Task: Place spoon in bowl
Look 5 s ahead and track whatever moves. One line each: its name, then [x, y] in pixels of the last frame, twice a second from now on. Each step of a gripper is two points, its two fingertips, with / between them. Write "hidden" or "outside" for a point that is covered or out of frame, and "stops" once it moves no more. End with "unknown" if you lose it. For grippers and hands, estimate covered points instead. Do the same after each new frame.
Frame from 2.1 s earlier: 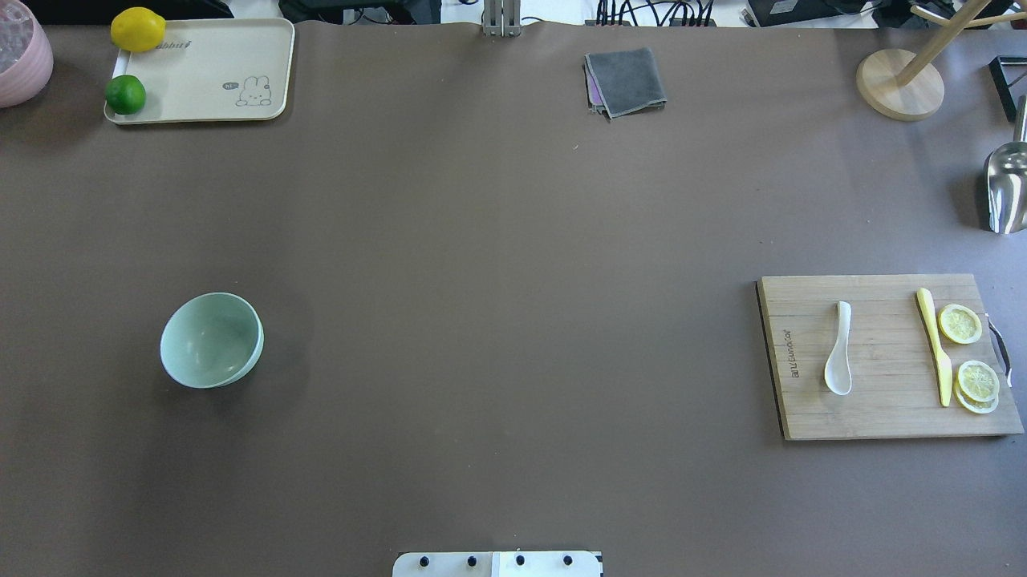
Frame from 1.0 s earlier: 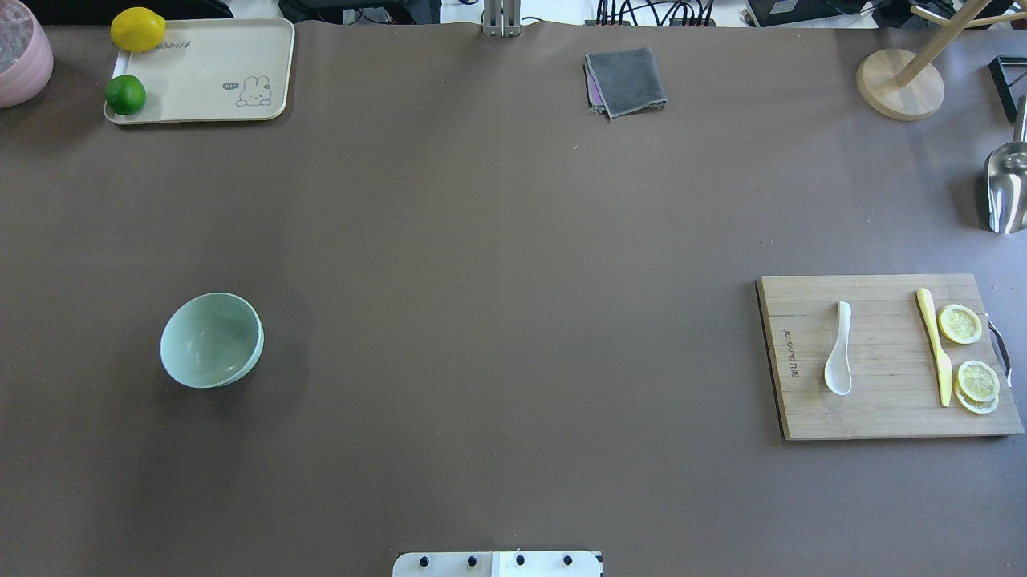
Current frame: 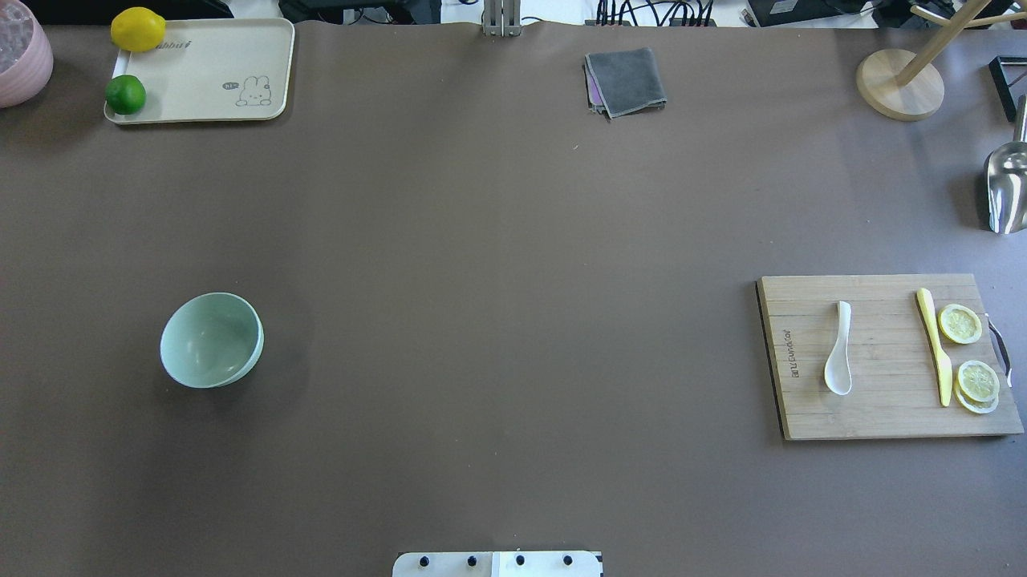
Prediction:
mint green bowl: [212, 340] [212, 340] [212, 340] [212, 340] [212, 340] [212, 340] [212, 340] [212, 340] [244, 321] [277, 302] [354, 294]
robot's left gripper: outside outside outside outside [28, 234]/[84, 239] [110, 287]/[162, 294] [151, 312]/[199, 321] [159, 322]/[199, 331] [180, 328]/[189, 330] [224, 307]/[226, 307] [330, 281]/[332, 281]
robot's right gripper: outside outside outside outside [980, 254]/outside [931, 285]/[976, 270] [907, 303]/[955, 292] [902, 307]/[951, 297] [898, 307]/[947, 298] [871, 304]/[924, 303] [834, 316]/[889, 320]

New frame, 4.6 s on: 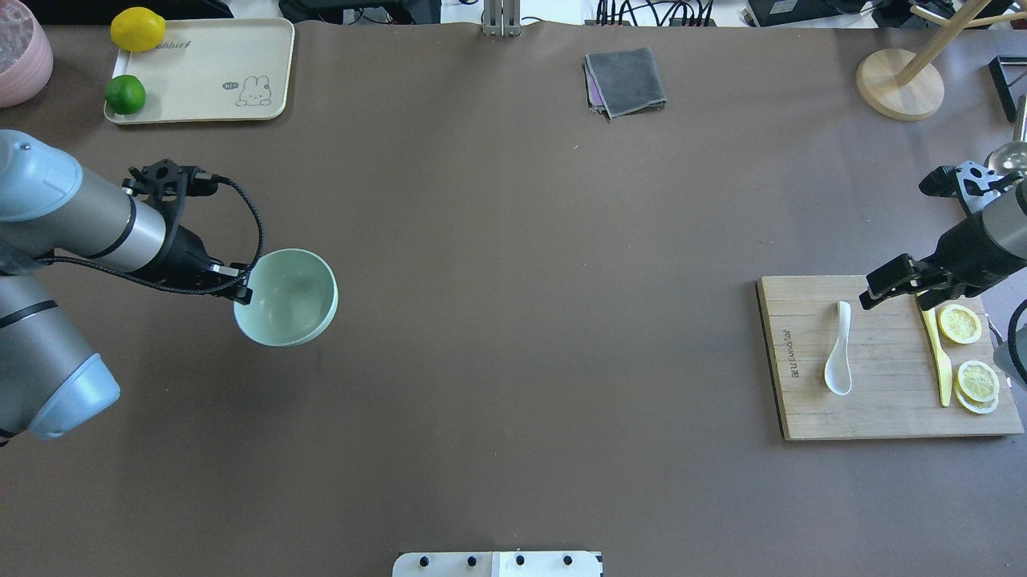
mint green bowl: [286, 297] [379, 294] [447, 298] [459, 318] [472, 339] [483, 355] stops
white ceramic spoon: [839, 353] [839, 353] [833, 350] [812, 344] [791, 337] [750, 327] [641, 319] [550, 337] [499, 351] [491, 346] [494, 341]
robot's left gripper: [249, 295]/[252, 295] [354, 289]/[357, 289] [403, 302]/[406, 302] [417, 319]/[420, 319] [427, 338]/[430, 338] [435, 357]/[437, 357] [440, 358]/[442, 358] [412, 343]/[451, 345] [297, 293]/[358, 301] [281, 285]/[342, 294] [222, 262]/[283, 272]
robot's right gripper: [862, 304]/[917, 305] [827, 320]/[882, 325] [819, 327]/[869, 333] [822, 330]/[851, 334] [820, 324]/[825, 325] [747, 288]/[751, 289] [643, 281]/[647, 282] [547, 297]/[551, 299] [505, 323]/[509, 325] [494, 297]/[529, 313] [613, 213]/[671, 236]

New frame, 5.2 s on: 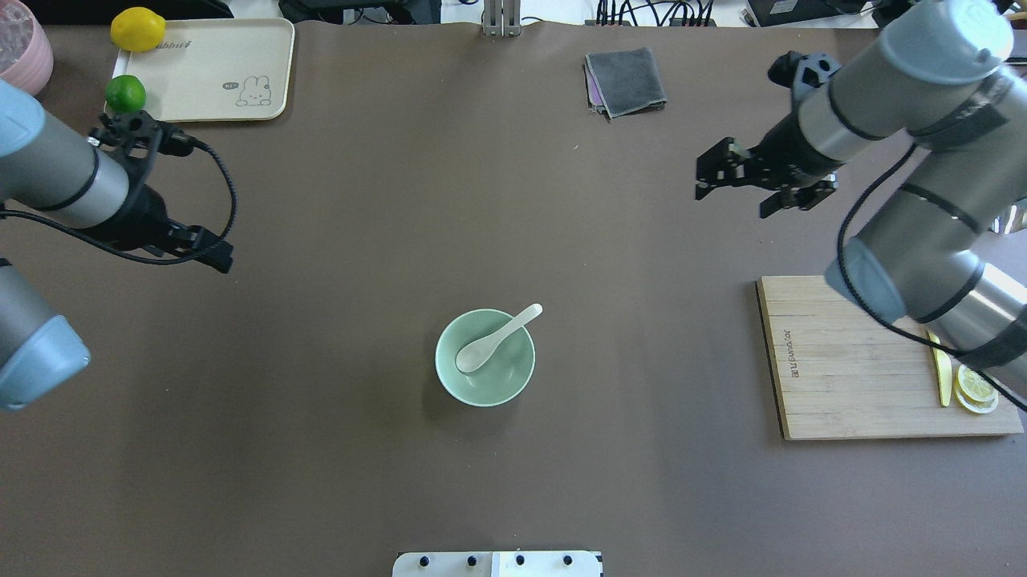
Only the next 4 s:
robot's left gripper: [160, 248]/[221, 265] outside outside outside outside outside outside outside outside
robot's right gripper: [704, 195]/[763, 211] [938, 197]/[994, 194] outside outside outside outside outside outside outside

